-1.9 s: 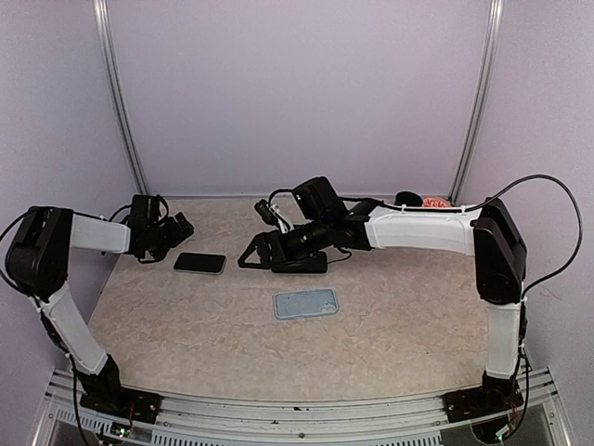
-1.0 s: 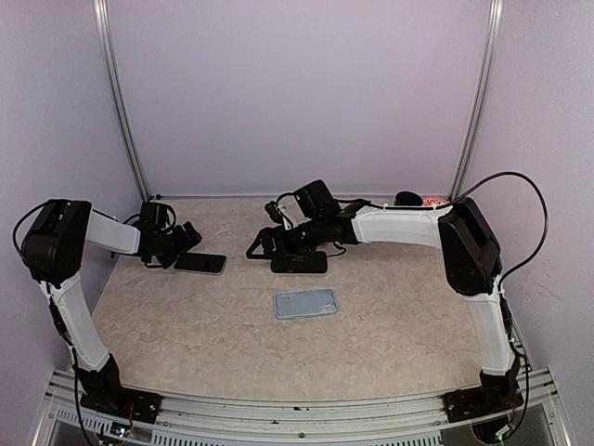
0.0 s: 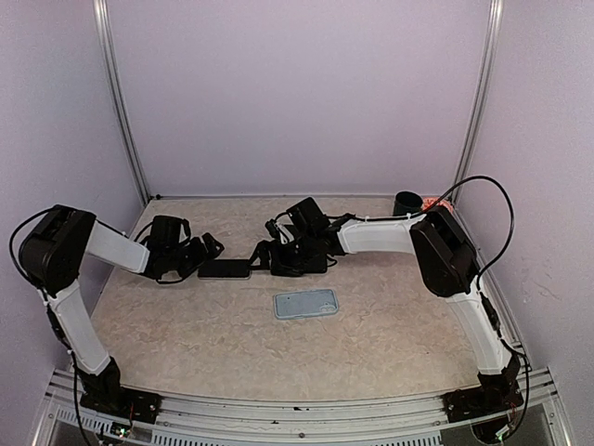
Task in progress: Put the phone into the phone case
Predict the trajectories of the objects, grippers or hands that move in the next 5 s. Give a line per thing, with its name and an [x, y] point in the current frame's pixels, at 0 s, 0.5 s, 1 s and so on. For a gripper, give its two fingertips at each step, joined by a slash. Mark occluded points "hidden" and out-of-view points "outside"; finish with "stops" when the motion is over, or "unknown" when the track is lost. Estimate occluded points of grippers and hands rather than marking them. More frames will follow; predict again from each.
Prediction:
black phone with silver edge: [225, 269] [232, 271] [233, 271] [233, 271] [233, 271] [234, 276] [237, 286] [240, 304] [241, 310] stops
robot's left gripper: [200, 264]/[222, 248] [205, 270]/[228, 254] [202, 272]/[225, 256] [195, 255]/[219, 241] [218, 252]/[241, 242] [234, 255]/[254, 250] [241, 270]/[259, 267] [242, 289]/[261, 285] [234, 293]/[261, 294] [230, 257]/[257, 278] [230, 286]/[248, 314]
robot's right gripper: [249, 267]/[273, 273] [248, 267]/[272, 274] [247, 268]/[270, 276] [247, 269]/[270, 277] [258, 276]/[282, 285] [269, 257]/[294, 266] [278, 252]/[302, 261] [280, 256]/[304, 265] [280, 260]/[303, 269] [280, 262]/[301, 268] [281, 259]/[301, 263]

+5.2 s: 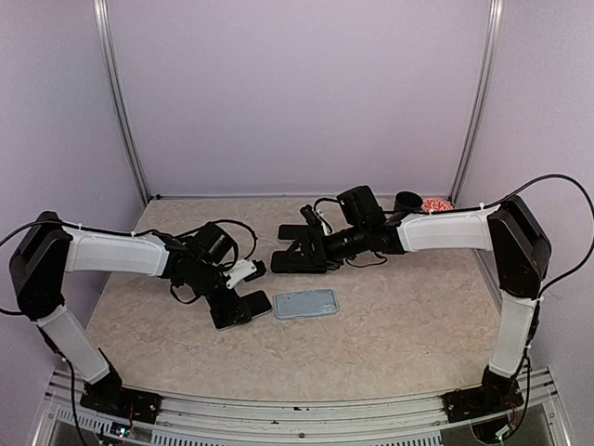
black phone with silver edge: [241, 310] [241, 310] [241, 310] [242, 309] [242, 309] [242, 306] [241, 298] [251, 299] [256, 297] [258, 296] [262, 295]
robot's left gripper: [233, 293]/[249, 320] [232, 295]/[248, 321] [233, 297]/[249, 320] [237, 298]/[251, 320] [240, 299]/[251, 319] [238, 299]/[251, 319] [237, 289]/[251, 309] [249, 285]/[263, 308] [251, 286]/[265, 309] [255, 285]/[268, 308] [259, 282]/[273, 306]
robot's right gripper: [282, 261]/[302, 265] [282, 262]/[303, 266] [284, 265]/[304, 269] [286, 266]/[306, 270] [287, 265]/[307, 269] [288, 263]/[307, 269] [288, 269]/[306, 276] [284, 263]/[299, 275] [279, 269]/[291, 281] [269, 282]/[279, 293] [269, 285]/[274, 291]

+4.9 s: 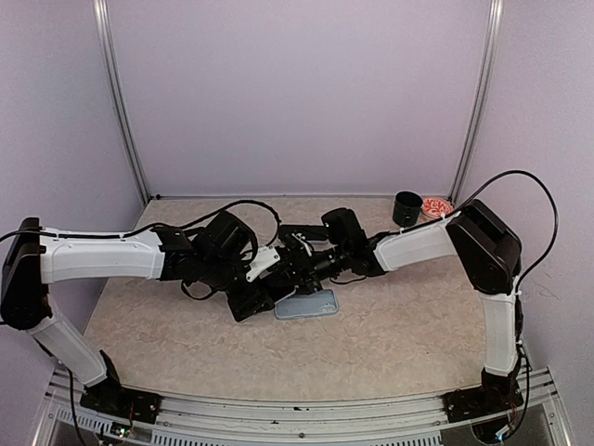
black phone with silver edge: [262, 295] [264, 295] [275, 283] [297, 257] [302, 246] [305, 241] [307, 234] [310, 227] [308, 233] stops
robot's left gripper: [259, 283]/[272, 307] [260, 282]/[274, 307] [256, 248]/[280, 275] [250, 221]/[278, 224] [256, 220]/[282, 213] [202, 197]/[230, 182] [263, 229]/[281, 216] [288, 236]/[299, 224] [300, 237]/[307, 228] [303, 237]/[306, 233] [306, 237]/[306, 236]
robot's right gripper: [269, 284]/[275, 291] [271, 289]/[272, 291] [286, 274]/[287, 276] [307, 251]/[308, 252] [314, 237]/[314, 238] [319, 234]/[320, 234] [320, 229]/[320, 230] [322, 223]/[321, 223] [321, 229]/[320, 230] stops

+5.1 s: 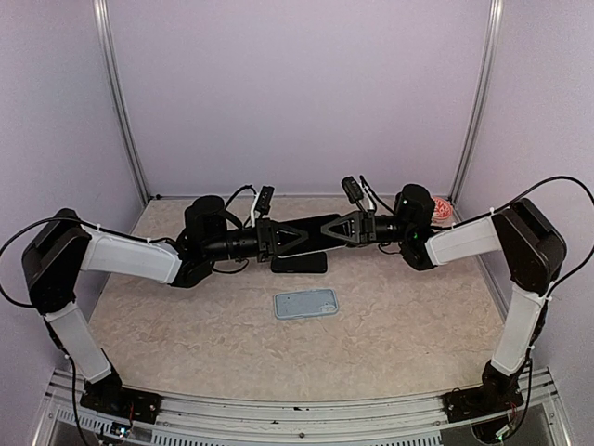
black phone with silver edge: [310, 236] [306, 245] [296, 256] [287, 268] [289, 281] [296, 287] [300, 291] [302, 293] [303, 295] stops
robot's left gripper: [306, 237]/[307, 236] [302, 246]/[303, 245] [289, 254]/[290, 253] [283, 270]/[284, 268] [286, 283]/[288, 282] [294, 289]/[296, 288] [297, 293]/[299, 292] [300, 293]/[302, 292] [301, 296]/[302, 295] stops
robot's right gripper: [322, 230]/[320, 232] [322, 236]/[320, 240] [324, 245]/[327, 250] [327, 256]/[337, 263] [329, 266]/[341, 273] [329, 275]/[341, 283] [326, 281]/[338, 288] [322, 285]/[334, 293] [322, 287]/[334, 295] [321, 288]/[334, 295] [319, 291]/[331, 298]

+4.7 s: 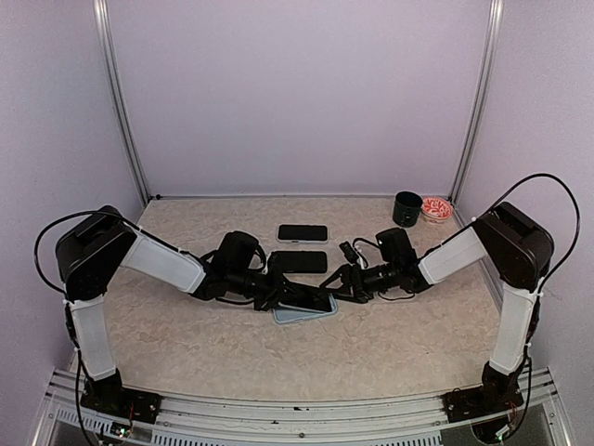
robot's right gripper: [320, 289]/[333, 296] [319, 291]/[331, 298] [319, 297]/[332, 303] [314, 304]/[328, 309] [314, 304]/[328, 308] [315, 303]/[330, 307] [319, 302]/[333, 307] [326, 299]/[338, 306] [325, 300]/[337, 307] [322, 304]/[330, 313] [322, 304]/[325, 312]

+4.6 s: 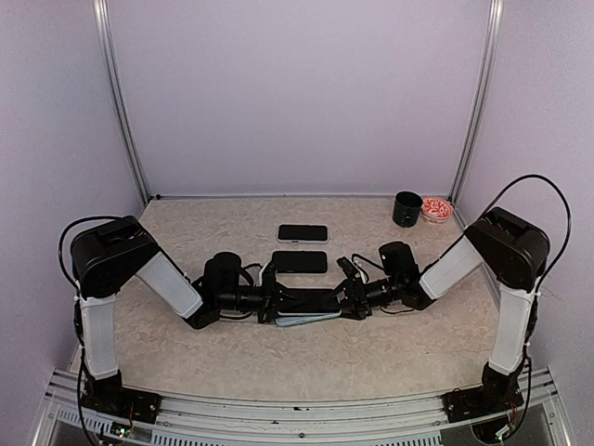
black phone with silver edge: [309, 302] [310, 302] [311, 303] [310, 302] [308, 300] [308, 300] [310, 299] [312, 300] [313, 298] [313, 294] [314, 290]
light blue phone case: [307, 309] [308, 310] [309, 310] [309, 309] [308, 308] [308, 307] [310, 305] [312, 306] [313, 304] [313, 300] [314, 295]
robot's left gripper: [304, 303]/[305, 302] [305, 305]/[306, 304] [306, 305]/[307, 303] [305, 309]/[307, 304] [301, 307]/[305, 301] [296, 303]/[301, 294] [288, 299]/[294, 291] [274, 290]/[280, 281] [269, 292]/[277, 280] [279, 297]/[286, 284] [282, 294]/[288, 282]
robot's right gripper: [321, 304]/[329, 313] [322, 304]/[325, 312] [323, 307]/[325, 311] [324, 306]/[325, 310] [324, 304]/[324, 307] [325, 301]/[325, 303] [326, 300]/[327, 302] [329, 300]/[329, 302] [330, 300]/[330, 303] [330, 295]/[330, 297] [332, 290]/[332, 293]

